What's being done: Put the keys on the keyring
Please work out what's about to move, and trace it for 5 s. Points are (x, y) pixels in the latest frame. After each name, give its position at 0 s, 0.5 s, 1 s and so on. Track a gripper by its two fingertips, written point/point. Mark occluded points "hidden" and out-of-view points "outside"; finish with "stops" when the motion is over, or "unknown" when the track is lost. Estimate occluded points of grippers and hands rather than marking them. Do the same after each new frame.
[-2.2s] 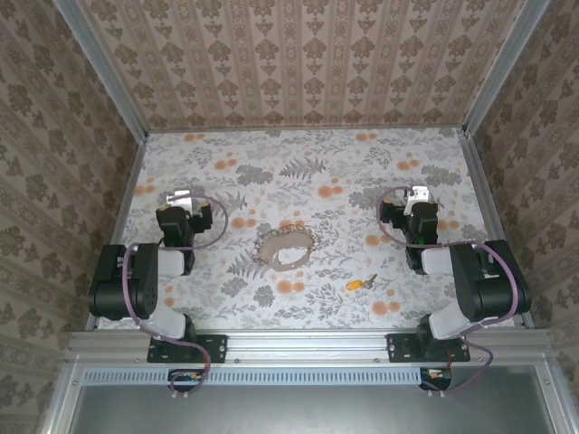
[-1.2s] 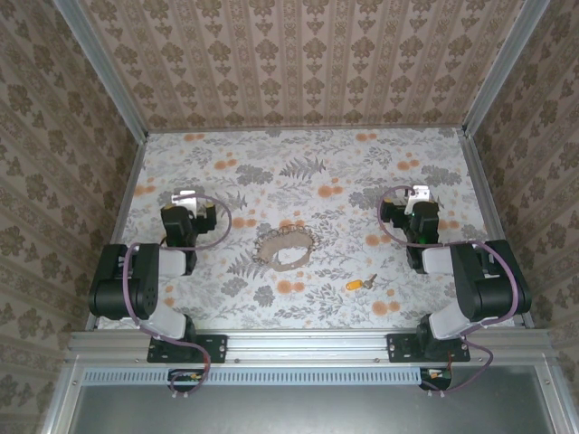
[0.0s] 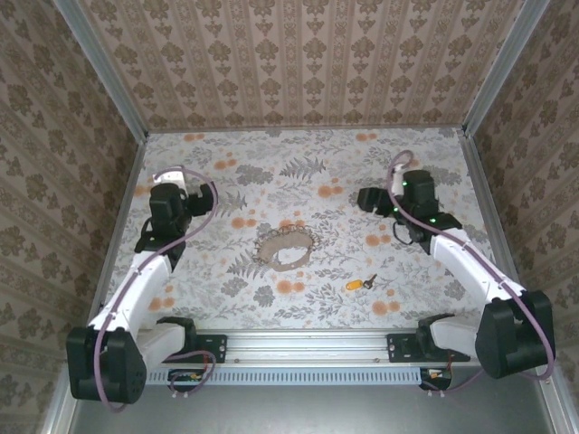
metal plate with keyrings: (286, 248) (286, 248) (286, 248) (286, 248) (288, 248) (289, 247) (290, 250) (294, 239) (294, 224) (288, 216) (282, 218)
robot's left gripper: (173, 190)/(207, 184) (210, 213)/(240, 207) (219, 221)/(250, 216) (220, 222)/(250, 217) (220, 222)/(250, 217) (220, 222)/(250, 216) (220, 222)/(250, 216) (223, 218)/(252, 213) (235, 210)/(260, 207) (265, 202)/(273, 203) (279, 190)/(284, 191)
robot's right gripper: (361, 194)/(383, 196) (321, 249)/(331, 245) (311, 251)/(317, 248) (309, 252)/(315, 248) (309, 251)/(316, 247) (312, 246)/(314, 244) (314, 242)/(315, 242) (302, 228)/(303, 228) (299, 202)/(299, 202) (299, 192)/(299, 192) (296, 192)/(296, 192)

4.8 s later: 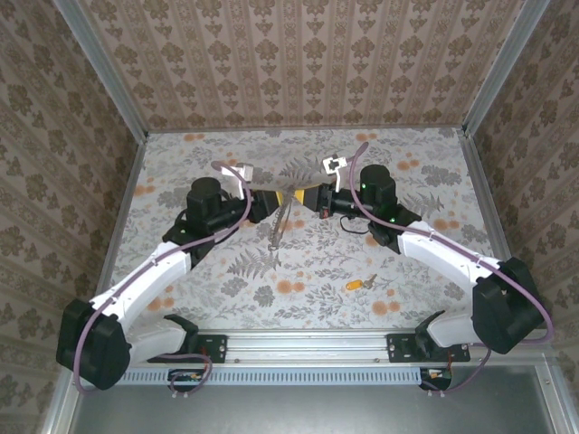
robot's left gripper: (275, 194)/(282, 195) (284, 191)/(289, 192) (289, 193)/(294, 195) (281, 193)/(287, 195) (286, 199)/(292, 201) (290, 195)/(295, 197) (294, 192)/(296, 193) (294, 191)/(297, 193) (297, 187)/(297, 187) (294, 190)/(299, 192) (280, 201)/(294, 208)

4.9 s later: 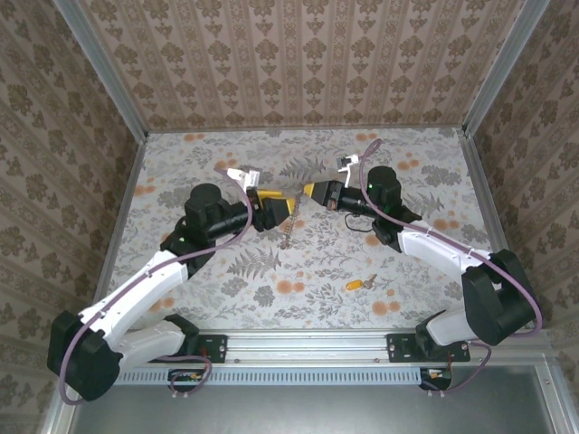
metal plate with keyrings: (293, 218) (293, 217) (269, 230) (267, 242) (269, 247) (271, 248) (272, 249) (272, 249) (272, 249) (270, 249) (273, 239)
robot's left gripper: (282, 195)/(293, 201) (279, 210)/(296, 217) (245, 202)/(268, 205) (247, 207)/(270, 209) (256, 208)/(278, 211) stops
robot's right gripper: (306, 188)/(306, 188) (306, 187)/(306, 187) (281, 201)/(281, 201) (290, 226)/(290, 226) (295, 239)/(301, 240) (303, 230)/(313, 229) (301, 249)/(309, 247) (297, 245)/(304, 244) (295, 241)/(299, 240) stops

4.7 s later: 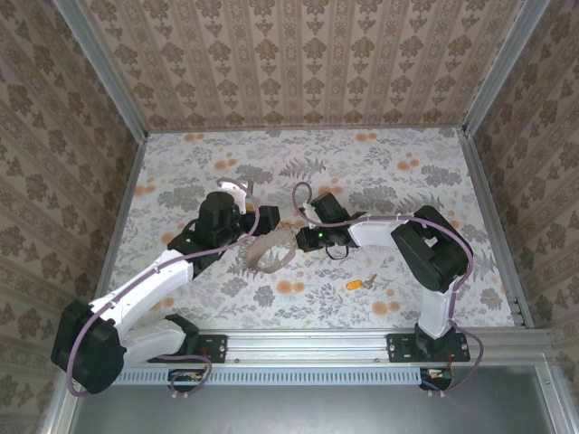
metal plate with keyrings: (270, 250) (276, 233) (282, 216) (283, 209) (280, 211) (280, 214) (280, 215) (283, 216) (289, 217) (292, 218) (297, 219)
robot's left gripper: (253, 207)/(276, 209) (252, 206)/(275, 208) (250, 201)/(272, 203) (268, 181)/(278, 185) (285, 177)/(288, 181) (293, 186)/(295, 189) (291, 184)/(295, 189) (292, 184)/(296, 189) (298, 185)/(300, 187) (300, 185)/(300, 185) (302, 185)/(303, 186)
robot's right gripper: (298, 243)/(299, 243) (296, 232)/(296, 232) (297, 207)/(298, 206) (304, 190)/(304, 189) (301, 187)/(301, 186) (299, 189)/(299, 189) (300, 189)/(300, 188) (300, 189)/(300, 188) (301, 188)/(302, 188) stops

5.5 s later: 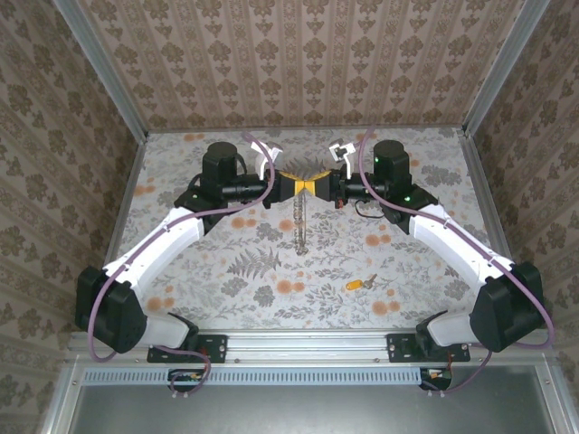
metal plate with keyrings: (300, 220) (301, 223) (302, 227) (304, 212) (300, 218) (300, 233) (295, 229) (299, 225) (301, 234) (291, 225) (292, 213)
robot's left gripper: (304, 185)/(304, 185) (305, 188)/(305, 188) (302, 194)/(302, 195) (299, 201)/(299, 201) (295, 202)/(295, 202) (293, 203)/(293, 203) (294, 207)/(294, 208) (295, 207)/(295, 207) (294, 206)/(294, 206) (287, 194)/(292, 201) (272, 186)/(285, 195)
robot's right gripper: (305, 185)/(305, 185) (311, 183)/(316, 177) (325, 184)/(334, 181) (324, 193)/(333, 191) (317, 200)/(326, 199) (312, 200)/(320, 197) (304, 206)/(308, 202) (298, 207)/(302, 204) (298, 207)/(298, 207) (298, 204)/(298, 204) (298, 192)/(298, 192)

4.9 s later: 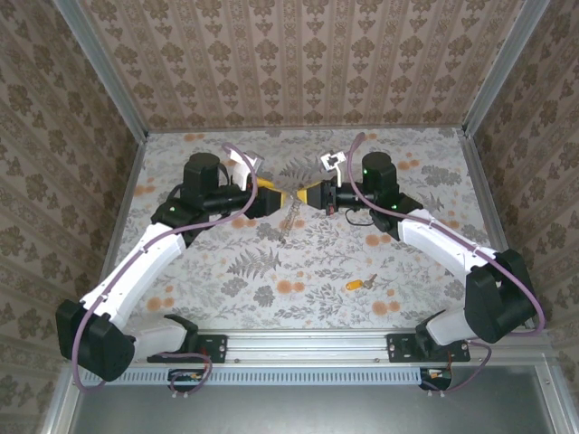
metal plate with keyrings: (291, 215) (294, 207) (298, 203) (298, 201) (296, 205) (293, 206) (307, 204) (306, 205) (306, 205) (307, 208) (306, 213)
robot's left gripper: (273, 187)/(285, 195) (271, 185)/(283, 192) (282, 178)/(290, 183) (288, 175)/(295, 179) (292, 173)/(297, 177) (294, 174)/(297, 177) (297, 176)/(298, 177) (297, 177)/(297, 177) (297, 177)/(297, 177) (298, 185)/(299, 185) (303, 183)/(303, 183)
robot's right gripper: (298, 194)/(298, 194) (301, 181)/(301, 180) (302, 175)/(302, 175) (301, 174)/(301, 173) (299, 176)/(300, 176) (300, 176)/(300, 176) (301, 176)/(301, 176) (301, 176)/(301, 176) (301, 176)/(301, 176) (312, 173)/(317, 170) (327, 174)/(334, 172)

